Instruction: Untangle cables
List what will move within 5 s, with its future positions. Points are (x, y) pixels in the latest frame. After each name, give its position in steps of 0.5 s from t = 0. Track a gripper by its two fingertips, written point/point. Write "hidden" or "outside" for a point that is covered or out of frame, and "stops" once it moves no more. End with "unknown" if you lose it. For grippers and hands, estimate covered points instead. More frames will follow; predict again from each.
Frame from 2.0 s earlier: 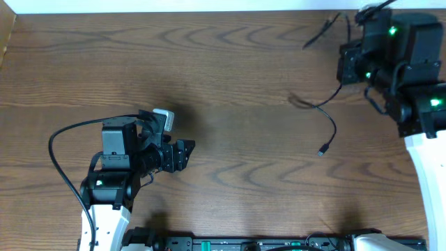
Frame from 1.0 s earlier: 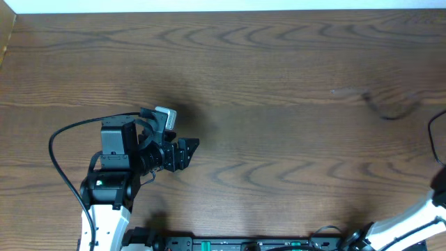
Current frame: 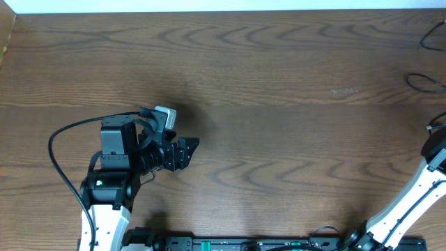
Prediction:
robot's left gripper: (176, 134)/(198, 141) (176, 134)/(198, 141) (176, 136)/(198, 143) (194, 143)/(214, 154) (192, 143)/(214, 154) (193, 136)/(215, 148) (189, 124)/(213, 136) (189, 118)/(213, 131) (189, 118)/(213, 131) (183, 121)/(209, 134) (169, 129)/(197, 139)
robot's right gripper: outside outside outside outside outside outside outside outside outside outside (436, 127)/outside

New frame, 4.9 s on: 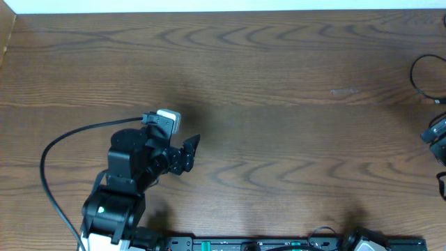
robot's left gripper: (170, 127)/(198, 138) (163, 134)/(191, 142) (161, 134)/(190, 142) (158, 135)/(187, 143) (149, 141)/(180, 148) (143, 151)/(175, 159) (145, 153)/(177, 162) (145, 154)/(177, 162) (142, 154)/(174, 161) (139, 153)/(179, 163) (139, 154)/(179, 164)
robot's right gripper: (443, 126)/outside (407, 119)/outside (385, 126)/(422, 145) (374, 130)/(412, 143) (360, 137)/(400, 139) (365, 141)/(408, 145) (346, 144)/(387, 146) (336, 146)/(377, 145) (346, 148)/(389, 151) (350, 151)/(394, 155) (349, 157)/(393, 162)

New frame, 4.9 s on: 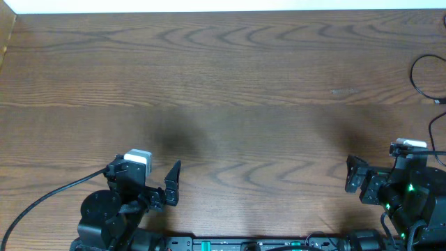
robot's left gripper: (139, 153)/(179, 164) (140, 159)/(179, 169) (140, 163)/(179, 172) (140, 163)/(179, 173) (122, 168)/(164, 173) (114, 181)/(158, 183) (111, 167)/(155, 167) (120, 148)/(161, 148) (129, 140)/(167, 140) stops

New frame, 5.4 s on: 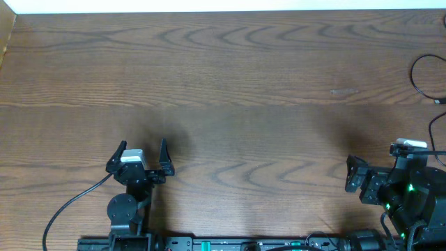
robot's right gripper: (349, 157)/(393, 162) (349, 157)/(393, 162) (349, 157)/(393, 162) (353, 154)/(398, 160) (349, 137)/(393, 139) (340, 137)/(381, 138) (340, 139)/(380, 140) (333, 141)/(373, 139) (333, 141)/(373, 139) (333, 141)/(373, 138) (339, 139)/(379, 140)

